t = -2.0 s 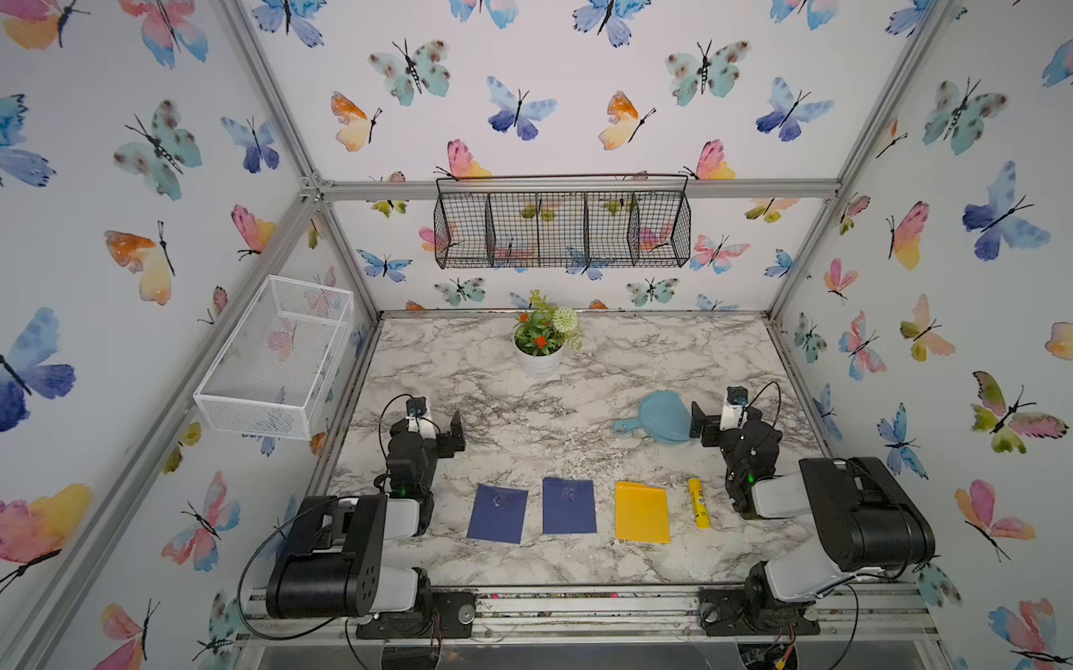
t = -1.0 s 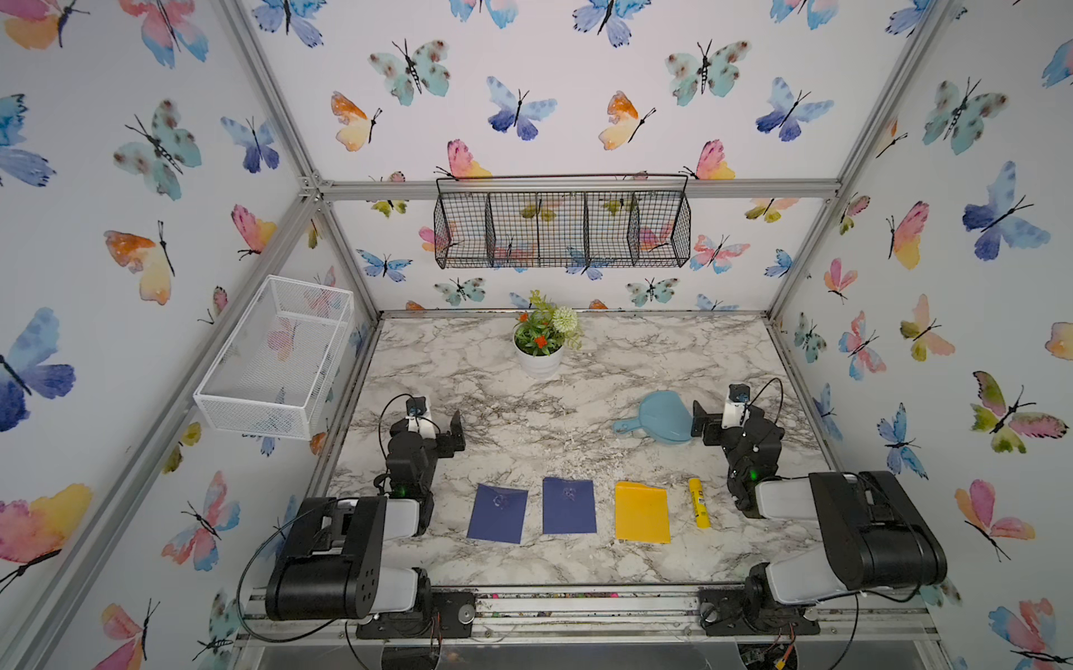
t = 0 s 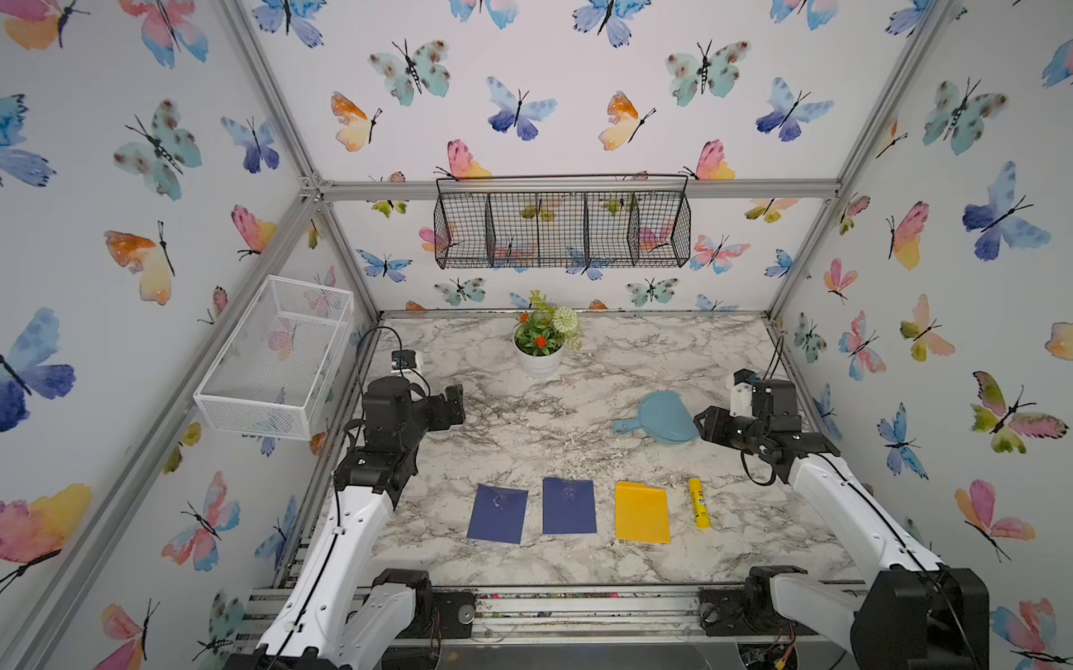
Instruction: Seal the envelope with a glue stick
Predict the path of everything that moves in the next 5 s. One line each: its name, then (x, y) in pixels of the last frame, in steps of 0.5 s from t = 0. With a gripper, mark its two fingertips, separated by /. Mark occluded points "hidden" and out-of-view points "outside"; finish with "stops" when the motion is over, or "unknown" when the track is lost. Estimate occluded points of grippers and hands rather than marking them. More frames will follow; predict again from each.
yellow glue stick: (699, 504) (699, 504) (699, 504) (697, 504) (695, 503) (689, 478) (653, 433) (635, 427) (634, 440) stops
yellow glue cap: (694, 484) (694, 484) hidden hidden hidden (692, 456) (650, 416) (625, 414) (618, 432) stops
robot's left gripper: (416, 391)/(461, 387) (418, 398)/(463, 396) (419, 401)/(463, 396) (412, 402)/(456, 395) (411, 402)/(454, 394) (416, 398)/(458, 393) (462, 377)/(502, 381) (546, 394)/(580, 412) (583, 408)/(613, 422) (610, 423)/(632, 434) (611, 429)/(630, 438)
robot's right gripper: (695, 420)/(713, 425) (689, 462)/(707, 470) (689, 492)/(708, 500) (687, 501)/(705, 508) (688, 508)/(700, 512) (683, 483)/(694, 487) (645, 435)/(654, 432) (631, 436)/(633, 423) (628, 446)/(628, 432) stops

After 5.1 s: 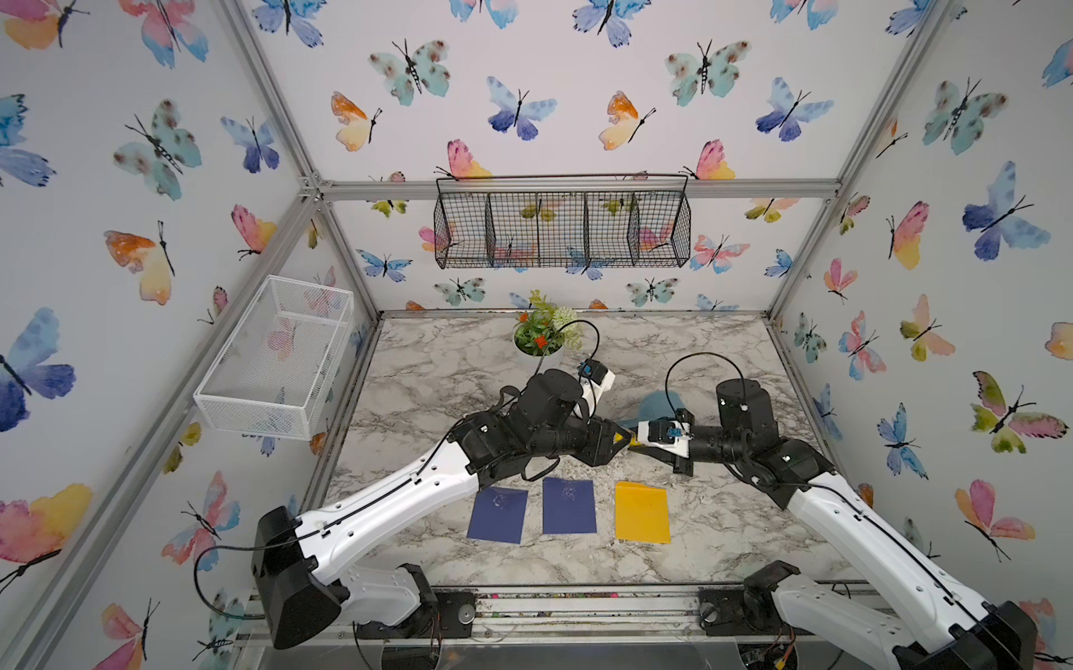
yellow glue stick: (634, 442) (631, 442) (620, 428) (599, 390) (603, 385) (611, 393) (618, 382) (623, 375) (627, 368) stops
yellow glue cap: (617, 435) (615, 437) (604, 424) (580, 390) (574, 385) (578, 393) (585, 383) (590, 376) (596, 370) stops
robot's left gripper: (611, 430)/(630, 439) (616, 434)/(627, 440) (612, 427)/(623, 433) (575, 386)/(585, 391) (577, 383)/(583, 394) (581, 384)/(585, 399) (590, 376)/(593, 391) (595, 370)/(599, 383) (599, 362)/(603, 375) stops
robot's right gripper: (629, 448)/(630, 433) (629, 450)/(630, 436) (628, 450)/(633, 420) (636, 406)/(647, 373) (653, 380)/(654, 345) (660, 399)/(650, 360) (652, 391)/(643, 362) (645, 384)/(637, 360) stops

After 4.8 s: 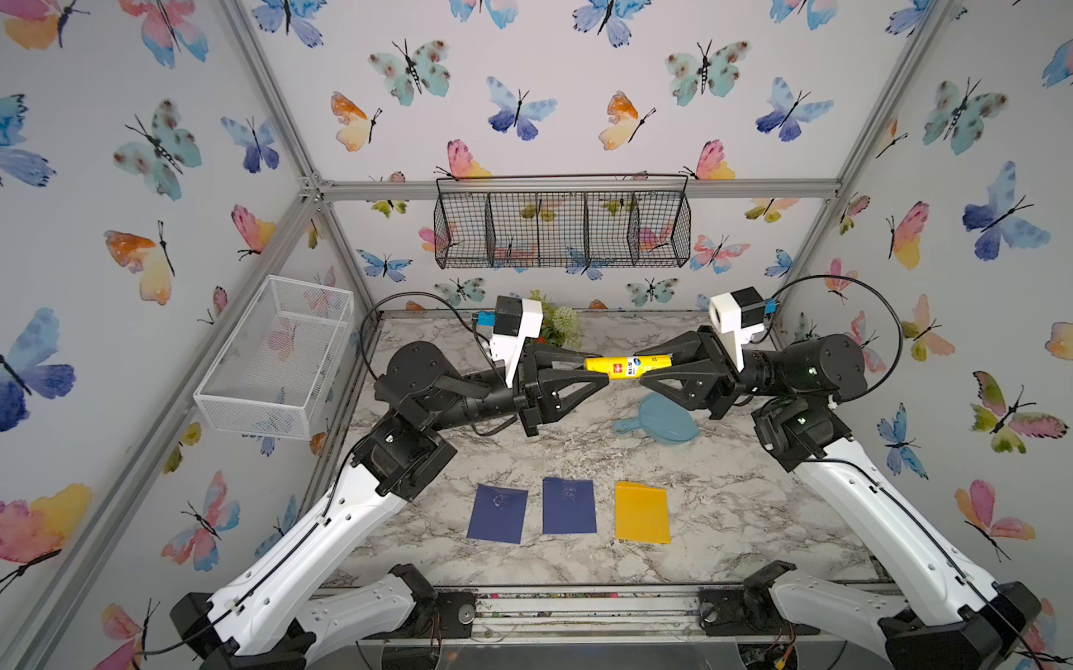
yellow glue stick: (630, 365) (630, 365) (625, 375) (622, 381) (618, 385) (610, 387) (609, 387) (625, 362) (612, 370) (607, 376) (607, 379)
yellow glue cap: (597, 367) (597, 367) (592, 377) (588, 384) (584, 387) (578, 388) (577, 390) (592, 362) (582, 375) (578, 382) (578, 385)
robot's left gripper: (601, 359)/(605, 373) (601, 360)/(605, 373) (595, 368)/(599, 382) (591, 374)/(596, 389) (584, 377)/(588, 391) (575, 378)/(578, 391) (569, 380)/(571, 393) (544, 359)/(553, 392) (549, 358)/(565, 407) (585, 368)/(592, 394) (580, 371)/(586, 393)
robot's right gripper: (641, 378)/(635, 363) (641, 379)/(634, 363) (640, 385)/(634, 369) (638, 390)/(633, 374) (632, 392)/(628, 376) (626, 393)/(623, 377) (624, 393)/(621, 378) (634, 374)/(631, 361) (626, 375)/(622, 366) (619, 382)/(615, 376) (620, 384)/(615, 379)

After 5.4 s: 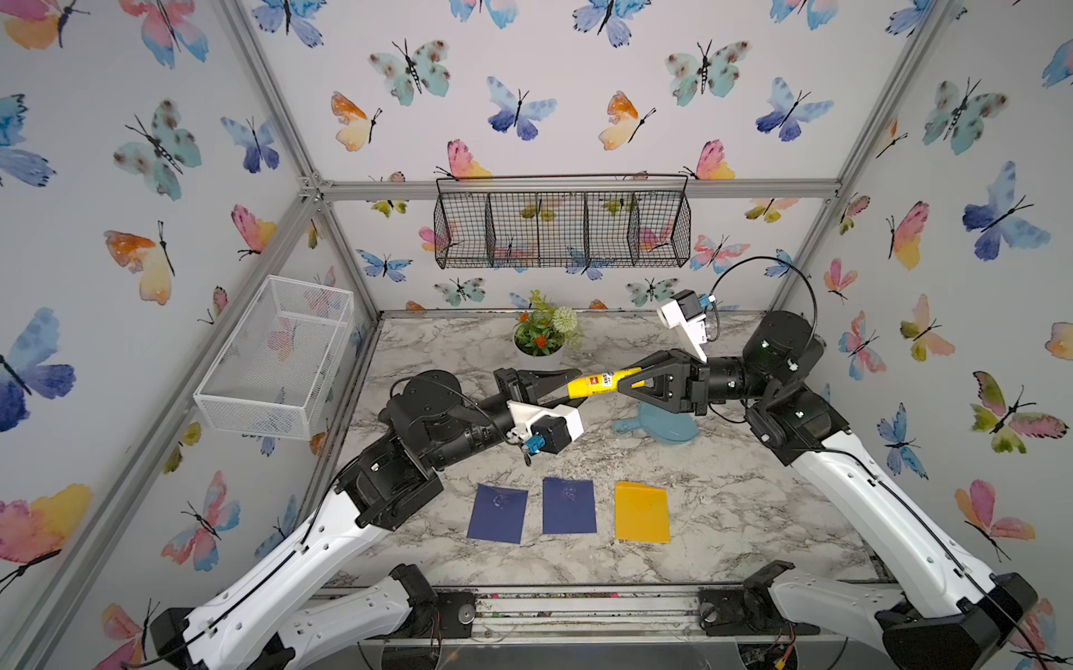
yellow glue stick: (607, 382) (608, 383) (610, 383) (618, 397) (624, 411) (615, 413) (628, 394) (650, 367) (656, 358) (662, 349) (664, 343)
yellow glue cap: (578, 387) (580, 388) (581, 390) (587, 404) (590, 417) (581, 420) (562, 429) (539, 441) (518, 445) (497, 448) (485, 451)
robot's left gripper: (580, 372)/(586, 394) (581, 375)/(586, 395) (583, 380)/(587, 396) (595, 398)/(599, 416) (594, 410)/(597, 427) (582, 411)/(584, 428) (571, 414)/(574, 431) (549, 422)/(553, 437) (506, 409)/(515, 415) (483, 451)/(491, 455) (478, 451)/(492, 458)
robot's right gripper: (619, 385)/(615, 380) (619, 386)/(615, 381) (619, 390)/(615, 383) (637, 403)/(634, 387) (643, 415)/(640, 396) (638, 415)/(636, 396) (637, 415)/(636, 396) (671, 368)/(676, 349) (669, 350)/(677, 335) (677, 355)/(685, 339) (680, 356)/(688, 341)

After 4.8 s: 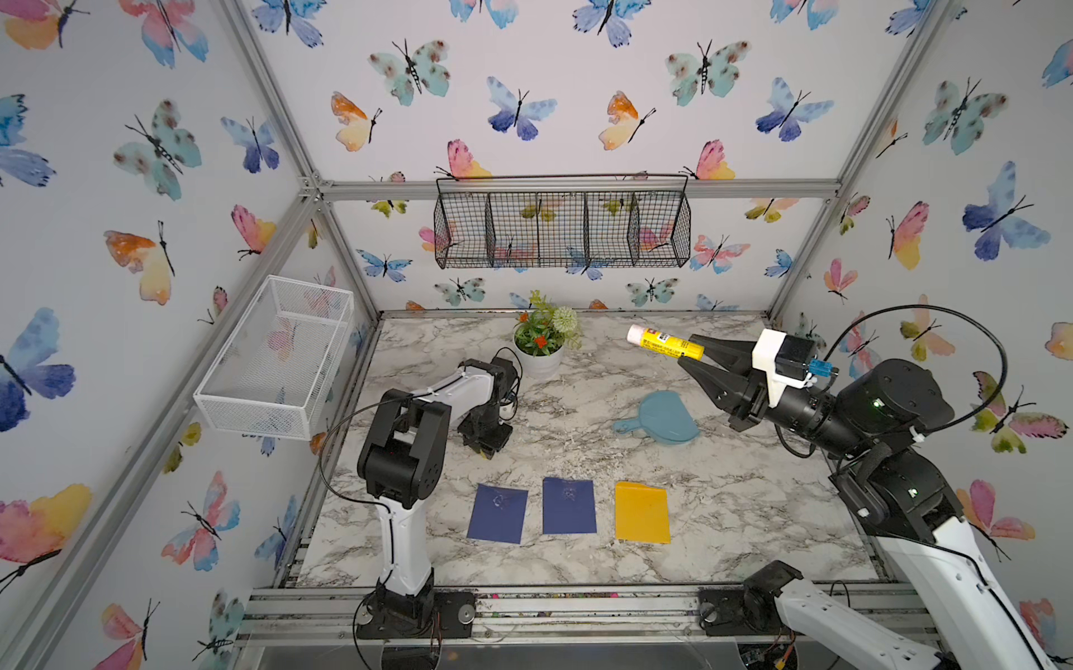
yellow glue stick: (666, 343) (661, 343) (657, 339) (634, 329) (628, 317) (615, 317) (603, 323) (599, 321) (599, 320) (599, 320) (587, 309)
robot's left gripper: (481, 452)/(490, 456) (475, 449)/(496, 459) (479, 426)/(503, 434) (488, 345)/(514, 355) (520, 322)/(539, 353) (573, 307)/(592, 351) (580, 299)/(594, 333) (586, 301)/(597, 326) (589, 302)/(597, 323) (591, 303)/(599, 322) (583, 286)/(590, 303)
robot's right gripper: (681, 356)/(689, 340) (678, 356)/(686, 340) (672, 352)/(680, 337) (652, 335)/(654, 327) (670, 325)/(662, 318) (644, 326)/(632, 316) (625, 334)/(613, 325) (623, 332)/(611, 323) (624, 332)/(611, 323) (623, 333)/(610, 323) (628, 359)/(613, 317)

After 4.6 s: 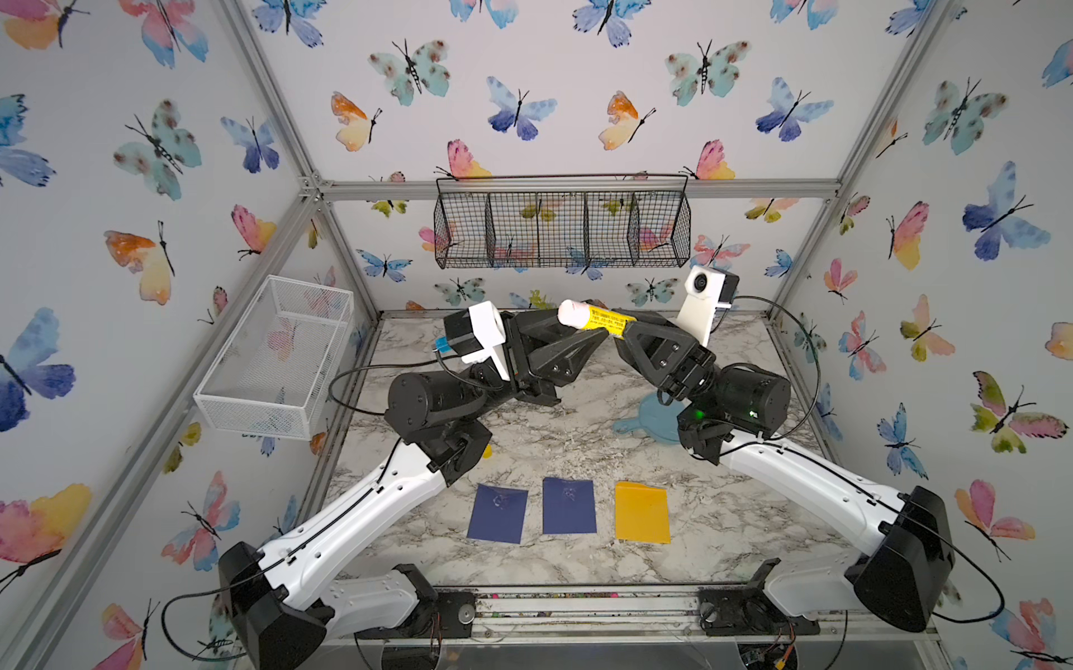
yellow glue stick: (599, 320) (585, 306) (572, 293) (567, 287) (568, 284) (566, 282) (570, 294) (592, 339) (577, 317) (560, 289) (558, 284)
robot's left gripper: (591, 302)/(599, 322) (574, 281)/(580, 298) (568, 280)/(568, 291) (563, 275)/(563, 284) (563, 272)/(566, 280) (559, 271)/(561, 280) (561, 275)/(564, 286) (590, 323)/(592, 349) (563, 297)/(566, 315) (553, 274)/(555, 281) (552, 274)/(554, 279)
robot's right gripper: (623, 333)/(610, 323) (632, 362)/(623, 313) (614, 347)/(631, 292) (594, 322)/(606, 283) (594, 317)/(602, 284) (595, 313)/(601, 286) (599, 310)/(600, 292) (631, 351)/(620, 338) (635, 351)/(629, 307) (583, 320)/(596, 284) (581, 312)/(588, 291)

